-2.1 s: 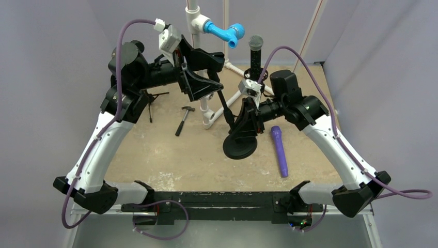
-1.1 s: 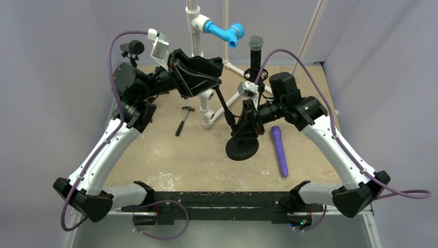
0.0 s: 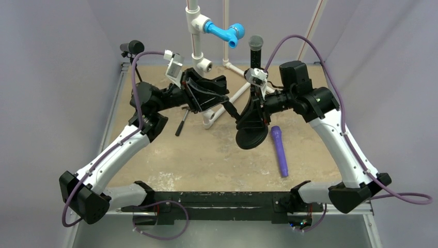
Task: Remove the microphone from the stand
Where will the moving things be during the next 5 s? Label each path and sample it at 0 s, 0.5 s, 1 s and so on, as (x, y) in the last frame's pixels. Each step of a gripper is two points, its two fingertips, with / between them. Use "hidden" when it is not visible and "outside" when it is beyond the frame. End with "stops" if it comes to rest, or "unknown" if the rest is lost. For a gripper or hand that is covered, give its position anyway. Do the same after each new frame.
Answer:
black round-base microphone stand: (238, 114) (238, 114) (253, 115) (278, 98) (285, 95) (299, 95) (305, 99) (302, 103) (302, 102) (302, 103) (304, 109)
robot's left gripper: (230, 95)/(230, 99) (232, 104)/(231, 120) (219, 104)/(220, 126) (210, 103)/(215, 126) (206, 103)/(213, 125) stops
robot's right gripper: (236, 126)/(235, 122) (237, 125)/(236, 121) (252, 125)/(253, 121) (273, 109)/(276, 107) (281, 105)/(284, 104) (295, 104)/(298, 104) (301, 106)/(304, 106) (298, 110)/(301, 110) (299, 109)/(303, 108) (301, 110)/(304, 110) (300, 114)/(306, 113)

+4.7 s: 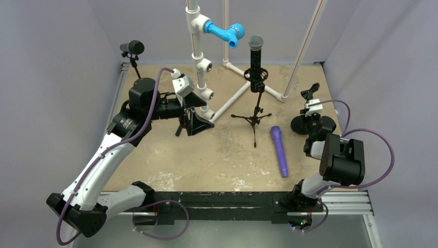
black tripod stand with shock mount: (255, 108) (255, 108) (255, 108) (255, 108) (255, 108) (255, 108) (255, 108) (255, 108) (255, 108) (254, 110) (251, 125)
black microphone with silver grille: (256, 64) (256, 64) (256, 64) (256, 64) (256, 64) (256, 64) (256, 64) (256, 64) (256, 64) (255, 66) (247, 83)
robot's right gripper: (301, 112)/(306, 110) (300, 113)/(303, 112) (300, 108)/(303, 107) (296, 111)/(307, 109) (299, 117)/(314, 114) (287, 135)/(299, 127) (272, 127)/(281, 116) (257, 108)/(265, 100) (252, 99)/(257, 95) (253, 99)/(255, 98) (249, 117)/(250, 115)

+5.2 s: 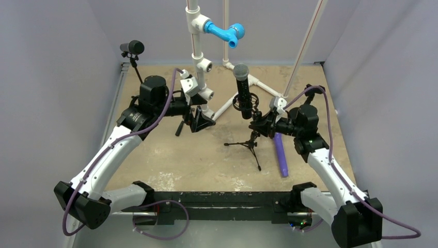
black tripod stand with shock mount: (249, 132) (249, 142) (248, 148) (248, 149) (248, 149) (248, 148) stops
black microphone with silver grille: (244, 91) (240, 107) (236, 117) stops
robot's left gripper: (207, 102)/(215, 122) (213, 102)/(218, 122) (230, 105)/(231, 127) (237, 105)/(235, 125) (238, 111)/(238, 120) stops
robot's right gripper: (249, 126)/(250, 124) (250, 143)/(250, 141) (249, 150)/(248, 147) (248, 151)/(248, 148) (248, 151)/(248, 148) (253, 164)/(252, 148) (260, 144)/(265, 128) (256, 120)/(263, 108) (247, 119)/(252, 113) (244, 125)/(248, 121) (242, 125)/(245, 124)

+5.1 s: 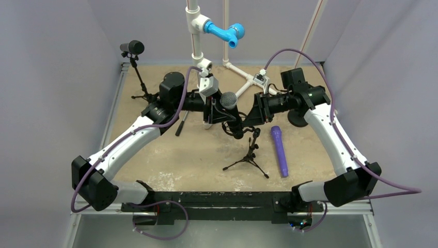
black microphone with silver grille: (233, 115) (233, 115) (232, 111) (230, 105) (223, 100) (217, 97) (216, 93) (221, 84) (224, 86) (231, 86) (268, 93)
robot's left gripper: (236, 109)/(236, 117) (236, 108)/(236, 117) (236, 103)/(236, 111) (233, 99)/(234, 108) (227, 91)/(228, 101) (219, 91)/(220, 102) (217, 86)/(219, 96) (223, 78)/(225, 85) (226, 78)/(227, 85) (227, 78)/(229, 92) (212, 86)/(217, 110)
robot's right gripper: (242, 125)/(245, 124) (242, 125)/(244, 124) (242, 125)/(245, 123) (242, 125)/(245, 123) (243, 125)/(245, 123) (242, 120)/(250, 112) (246, 113)/(250, 93) (228, 107)/(229, 87) (220, 103)/(221, 90) (225, 100)/(227, 93) (264, 100)/(270, 94)

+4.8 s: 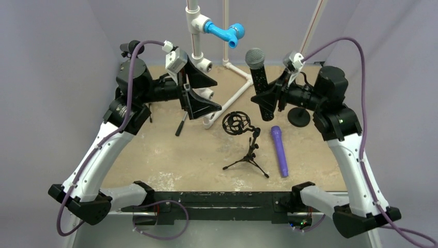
black microphone with silver grille: (261, 83) (283, 113) (293, 132) (295, 141) (295, 143) stops
robot's left gripper: (217, 83)/(222, 106) (208, 90)/(213, 115) (204, 92)/(209, 119) (204, 92)/(209, 120) (204, 93)/(209, 120) (204, 95)/(209, 123) (204, 99)/(209, 126) (205, 106)/(210, 132) (206, 110)/(211, 133) (207, 115)/(212, 137) (208, 119)/(212, 141)
robot's right gripper: (253, 96)/(257, 90) (279, 122)/(286, 119) (290, 140)/(297, 138) (292, 150)/(299, 148) (292, 151)/(298, 150) (292, 151)/(298, 149) (289, 152)/(301, 149) (291, 141)/(306, 138) (284, 132)/(296, 123) (261, 146)/(264, 130) (249, 143)/(250, 132)

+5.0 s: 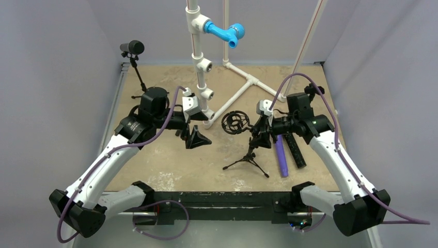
black tripod stand with shock mount: (247, 144) (246, 142) (242, 121) (242, 117) (244, 114) (245, 118) (245, 120) (246, 120) (249, 119) (249, 121) (247, 121)
robot's left gripper: (208, 119)/(212, 141) (208, 123)/(212, 144) (218, 120)/(224, 138) (234, 121)/(241, 135) (244, 130)/(245, 133) (245, 135)/(245, 137) (245, 138)/(245, 140) (245, 139)/(245, 141) (251, 136)/(251, 138) (250, 138)/(250, 139) (245, 140)/(245, 142)
robot's right gripper: (249, 143)/(250, 132) (245, 137)/(245, 135) (243, 108)/(244, 107) (246, 97)/(247, 96) (249, 94)/(250, 93) (250, 109)/(256, 98) (248, 127)/(250, 120) (250, 125)/(250, 122) (256, 120)/(257, 116) (261, 132)/(267, 117) (252, 131)/(255, 121)

